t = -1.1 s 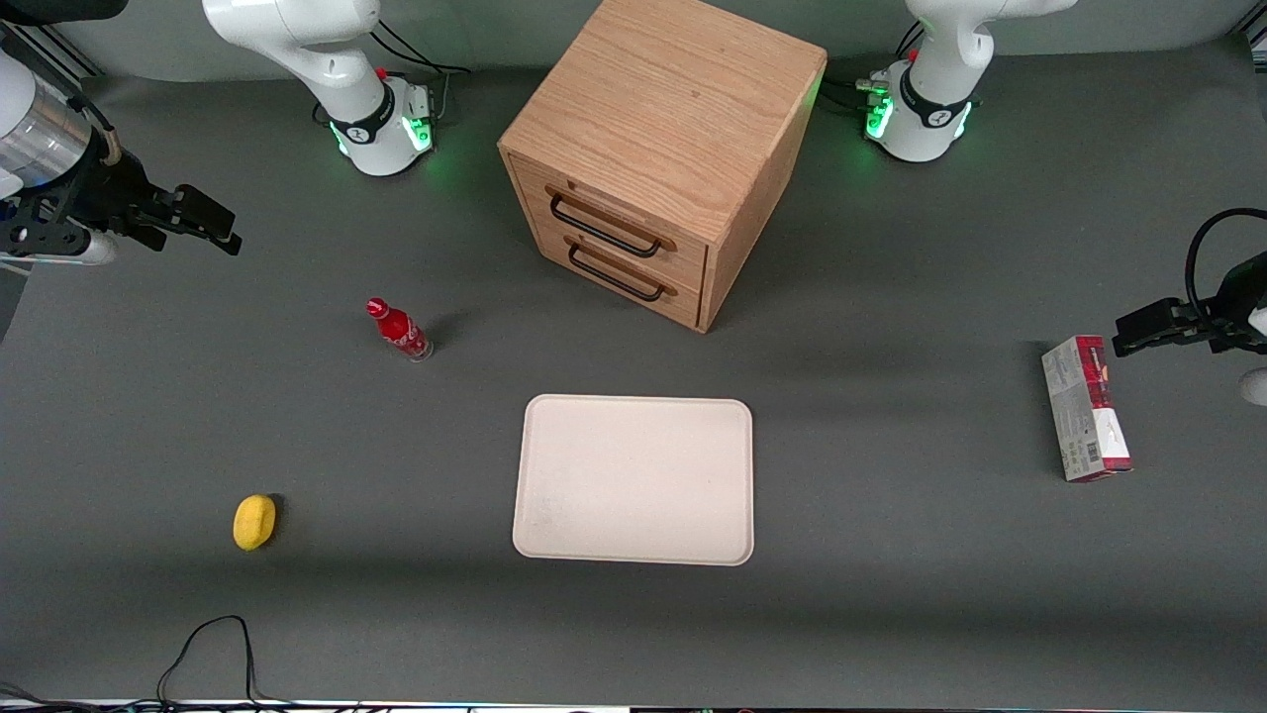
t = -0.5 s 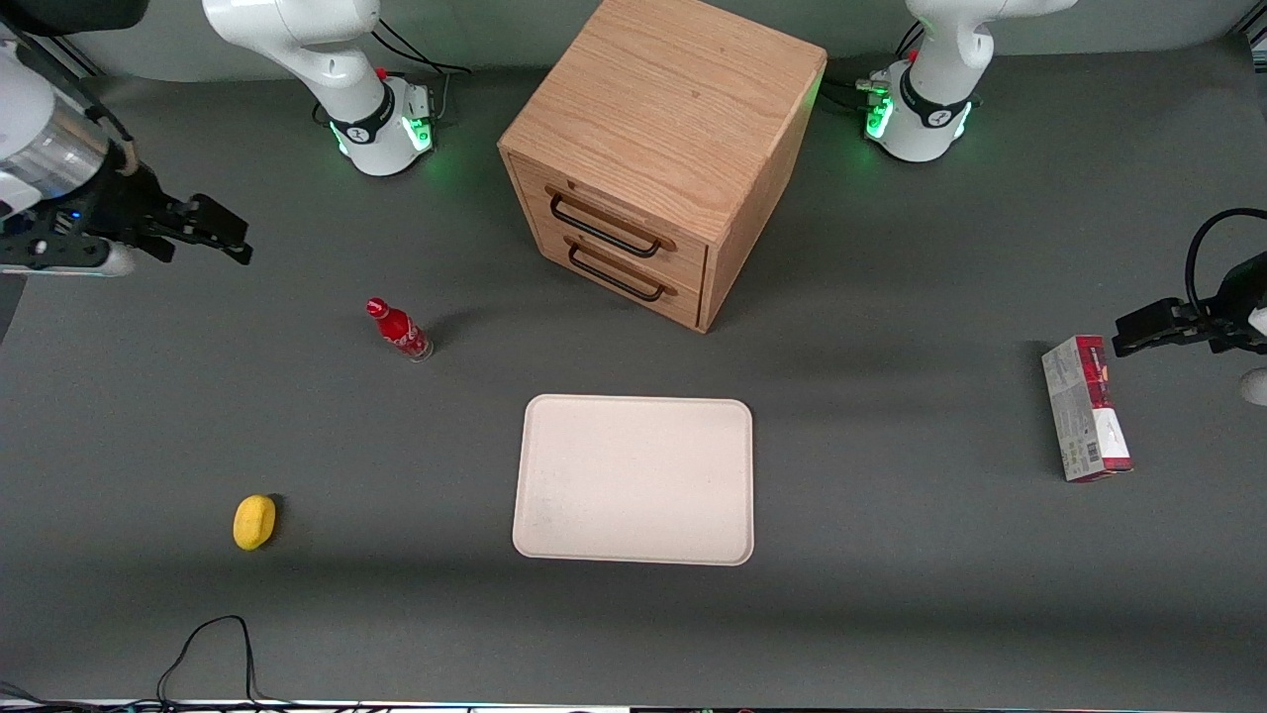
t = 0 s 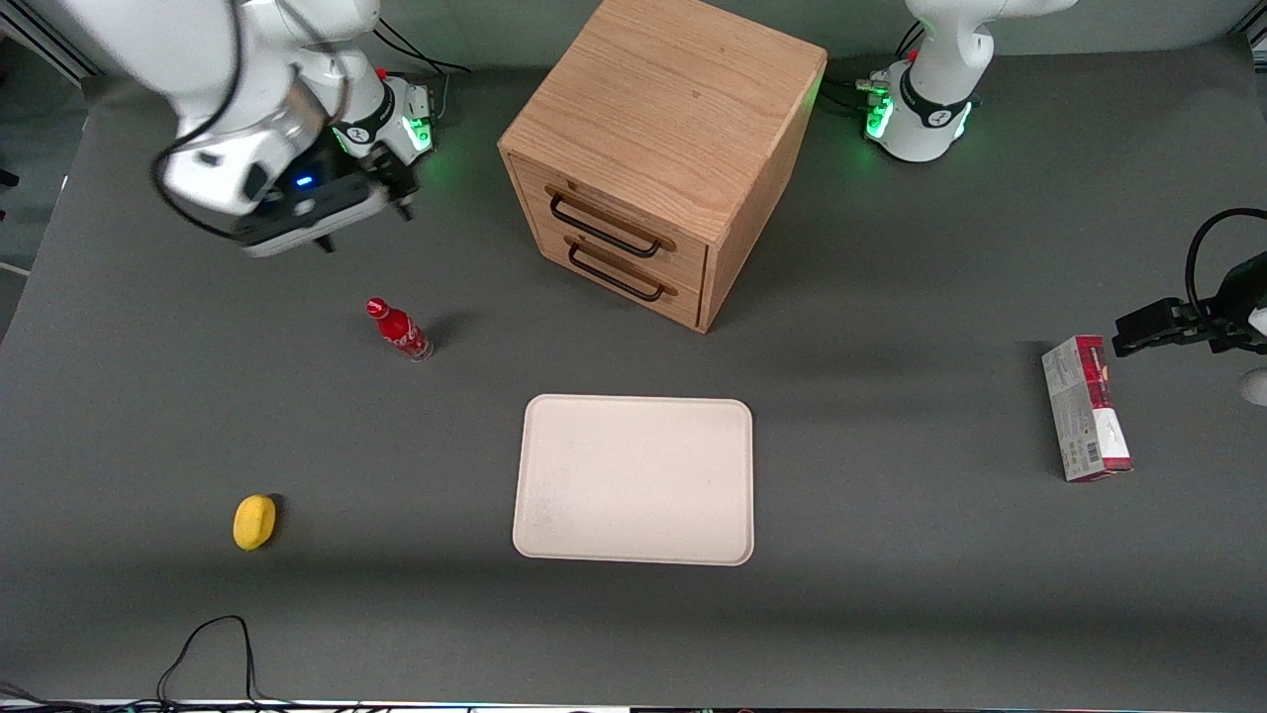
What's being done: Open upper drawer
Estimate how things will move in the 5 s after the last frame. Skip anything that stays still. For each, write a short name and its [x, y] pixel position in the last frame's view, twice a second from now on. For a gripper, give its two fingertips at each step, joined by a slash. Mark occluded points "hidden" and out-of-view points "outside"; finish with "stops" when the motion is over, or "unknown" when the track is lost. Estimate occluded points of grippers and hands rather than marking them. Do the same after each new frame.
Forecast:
wooden upper drawer with black handle: [651, 156] [651, 156] [651, 156] [651, 156] [651, 157] [639, 176] [610, 224] [583, 270] [562, 303] stops
gripper: [333, 245]/[405, 216] [507, 204]/[554, 145] [555, 237]/[588, 177] [573, 269]/[603, 215] [571, 283]/[601, 231] [565, 301]/[594, 249] [518, 366]/[551, 313] [476, 424]/[514, 372] [443, 448]/[486, 397] [405, 445]/[461, 395] [285, 365]/[360, 343]

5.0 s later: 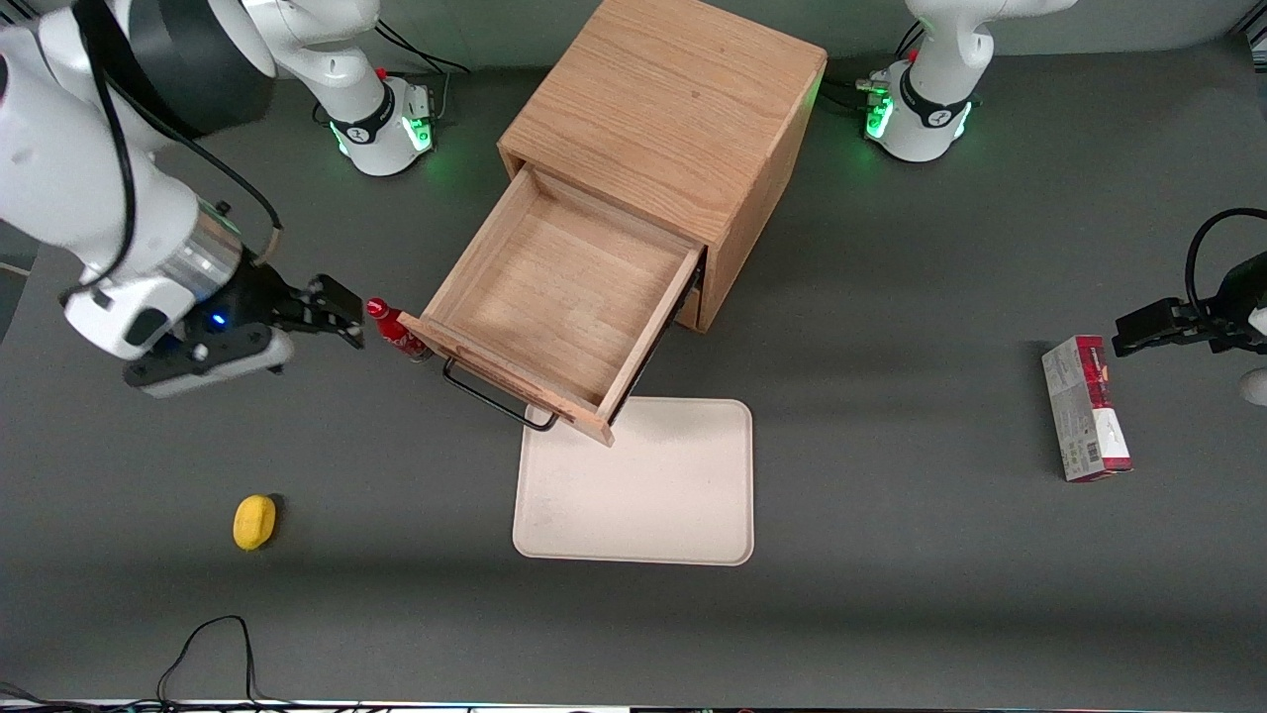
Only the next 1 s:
gripper: [287, 368]/[362, 345] [195, 260]/[264, 262] [167, 246]/[232, 253]

